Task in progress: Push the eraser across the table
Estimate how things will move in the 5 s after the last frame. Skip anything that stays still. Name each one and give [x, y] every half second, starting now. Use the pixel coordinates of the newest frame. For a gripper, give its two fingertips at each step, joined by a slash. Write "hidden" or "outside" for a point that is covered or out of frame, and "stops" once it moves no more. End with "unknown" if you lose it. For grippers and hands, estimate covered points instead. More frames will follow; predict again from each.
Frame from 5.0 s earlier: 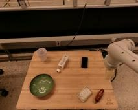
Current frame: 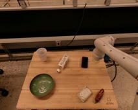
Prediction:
robot's right gripper: [94, 66]/[92, 60] [92, 63]/[92, 62] [91, 62]/[91, 61] [90, 61]/[89, 61] [86, 60]/[86, 60] [83, 62]/[83, 61] [81, 62]/[80, 62] [81, 63]/[80, 62] [82, 64]/[81, 63] [85, 63]/[84, 62] [90, 62]/[90, 61]

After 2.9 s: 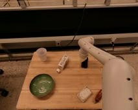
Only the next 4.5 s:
black rectangular eraser: [85, 62] [85, 62] [85, 62] [85, 62] [85, 62] [85, 62] [83, 63] [80, 64] [77, 67] [75, 69]
robot's right gripper: [81, 62]/[81, 62] [81, 63]/[80, 62] [82, 64]/[81, 63] [83, 63]/[83, 62] [90, 62]/[89, 61] [90, 62]/[90, 61] [87, 62]/[87, 61] [83, 62]/[82, 62] [80, 65]/[79, 64] [78, 68]/[77, 67]

